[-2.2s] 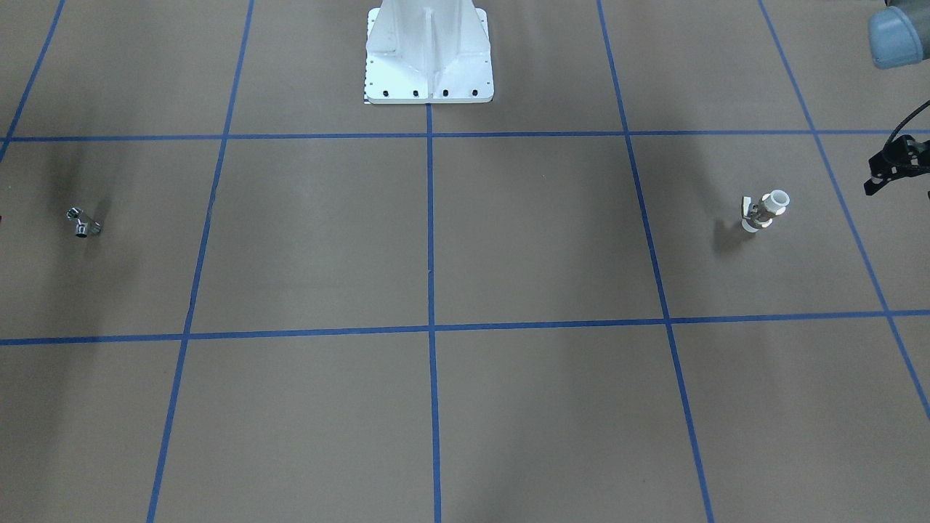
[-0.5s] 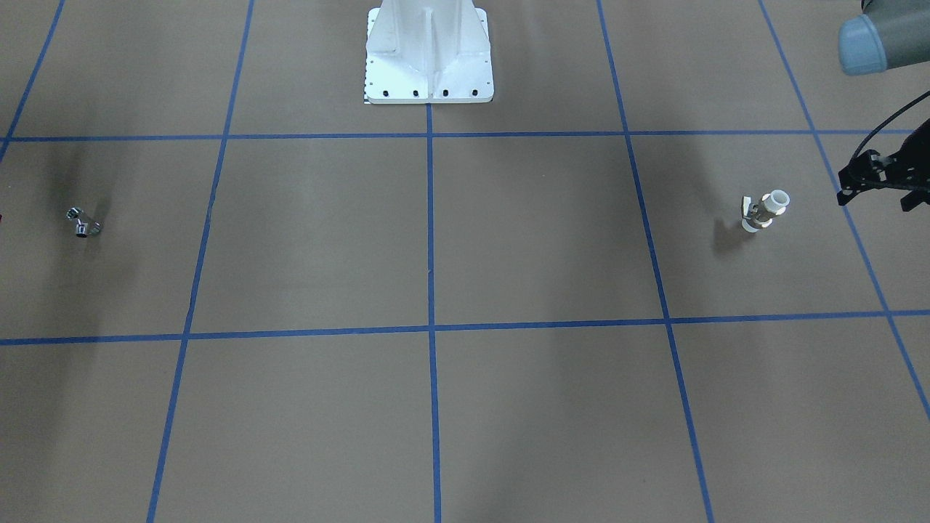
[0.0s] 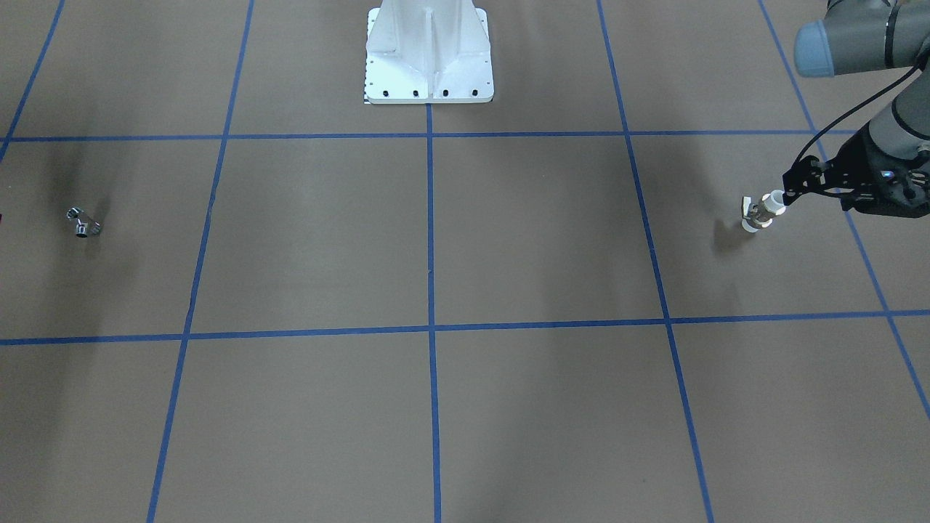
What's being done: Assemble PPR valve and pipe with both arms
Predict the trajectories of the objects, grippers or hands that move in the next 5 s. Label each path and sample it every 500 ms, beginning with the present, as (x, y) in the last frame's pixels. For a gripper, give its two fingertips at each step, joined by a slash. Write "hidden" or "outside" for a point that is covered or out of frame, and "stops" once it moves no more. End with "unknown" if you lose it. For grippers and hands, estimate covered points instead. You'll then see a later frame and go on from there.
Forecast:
white PPR valve: (764, 211) (764, 211) (764, 211) (764, 211) (763, 210) (759, 209) (754, 208) (677, 216) (576, 226) (519, 251) (469, 277)
robot's left gripper: (842, 207)/(787, 202) (820, 202)/(768, 196) (807, 201)/(757, 194) (805, 203)/(756, 196) (801, 205)/(756, 198) (788, 208)/(757, 204) (778, 208)/(759, 205) (735, 212)/(716, 211) (600, 218)/(580, 219) (498, 250)/(476, 254) (454, 277)/(433, 284)

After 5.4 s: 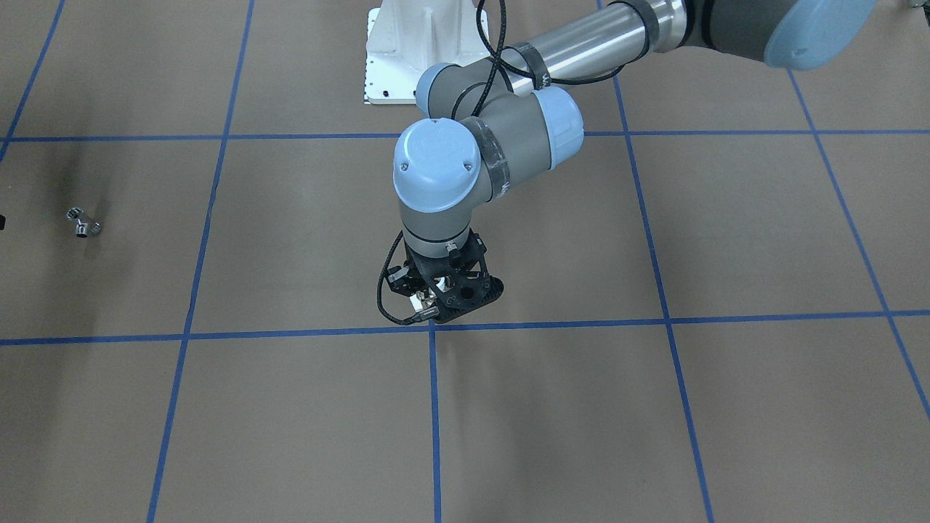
robot's left gripper: (447, 284)/(426, 293) (445, 291)/(426, 300) (444, 292)/(424, 301) (441, 289)/(422, 299) (439, 286)/(419, 295) (447, 282)/(411, 297) (482, 261)/(441, 274) (574, 241)/(534, 250) (608, 241)/(569, 248) (617, 242)/(578, 249) (619, 242)/(580, 250)
robot's right gripper: outside (1, 227)/outside (1, 227)/outside (2, 227)/outside (2, 228)/outside (3, 229)/outside (9, 228)/outside (57, 212)/(3, 222) (96, 208)/(43, 214) (108, 212)/(58, 218) (105, 214)/(61, 219)

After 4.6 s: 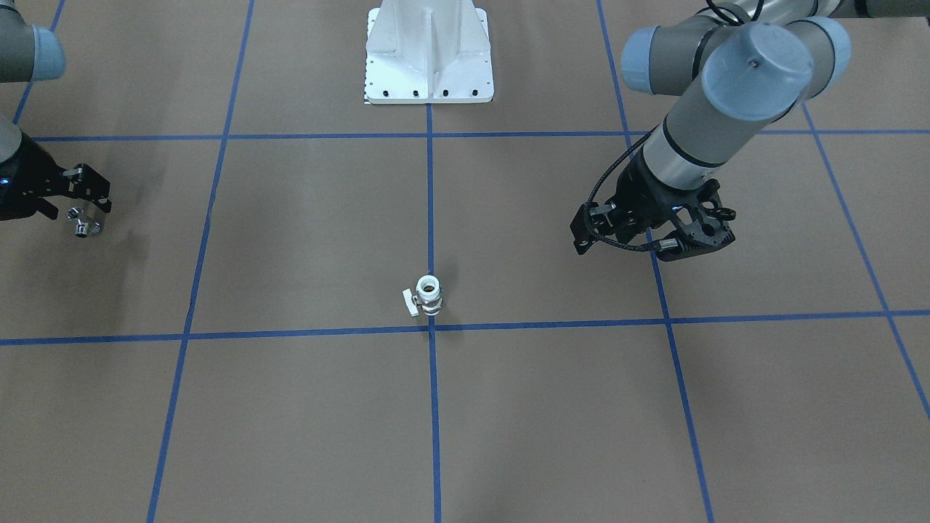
small metal pipe fitting: (84, 222) (84, 222) (84, 222) (87, 222) (149, 236) (233, 254) (318, 273) (379, 278) (426, 279) hidden hidden
robot's left gripper: (617, 242)/(578, 249) (619, 243)/(580, 250) (620, 243)/(581, 251) (620, 244)/(581, 251) (649, 248)/(610, 255) (751, 247)/(710, 249) (806, 238)/(760, 237) (818, 233)/(762, 233) (821, 231)/(765, 230) stops
robot's right gripper: (108, 212)/(58, 218) (104, 215)/(62, 220) (101, 217)/(66, 221) (95, 219)/(78, 221) (118, 230)/(101, 232) (194, 261)/(176, 263) (321, 272)/(303, 272) (407, 281)/(389, 281) (430, 284)/(412, 283) stops

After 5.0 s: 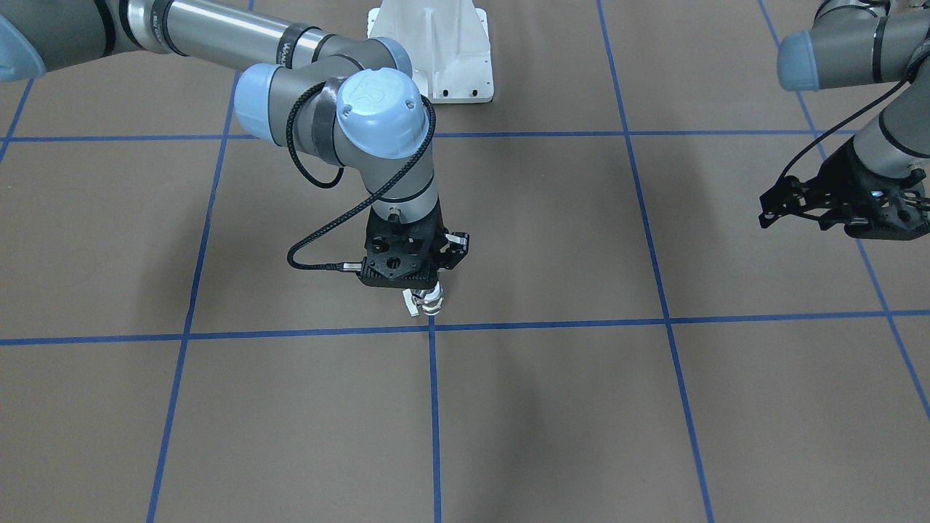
robot's right gripper: (436, 282)/(418, 281) (438, 281)/(420, 280) (438, 281)/(420, 280) (436, 281)/(419, 280) (435, 280)/(417, 279) (435, 281)/(417, 280) (434, 282)/(417, 281) (434, 282)/(417, 281) (444, 281)/(407, 279) (446, 280)/(408, 277) (392, 254)/(331, 251)

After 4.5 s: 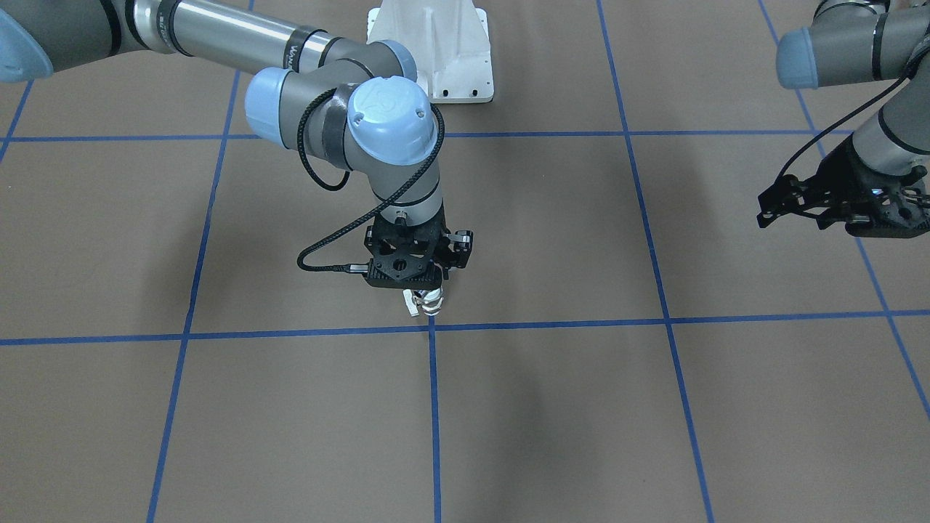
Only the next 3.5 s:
robot's left gripper: (816, 226)/(761, 223) (822, 226)/(766, 223) (851, 225)/(793, 223) (872, 217)/(812, 215) (922, 205)/(860, 200) outside/(890, 184) stops
robot's right gripper: (446, 280)/(408, 278) (396, 255)/(335, 252) (242, 258)/(178, 259) (58, 257)/outside outside outside outside outside

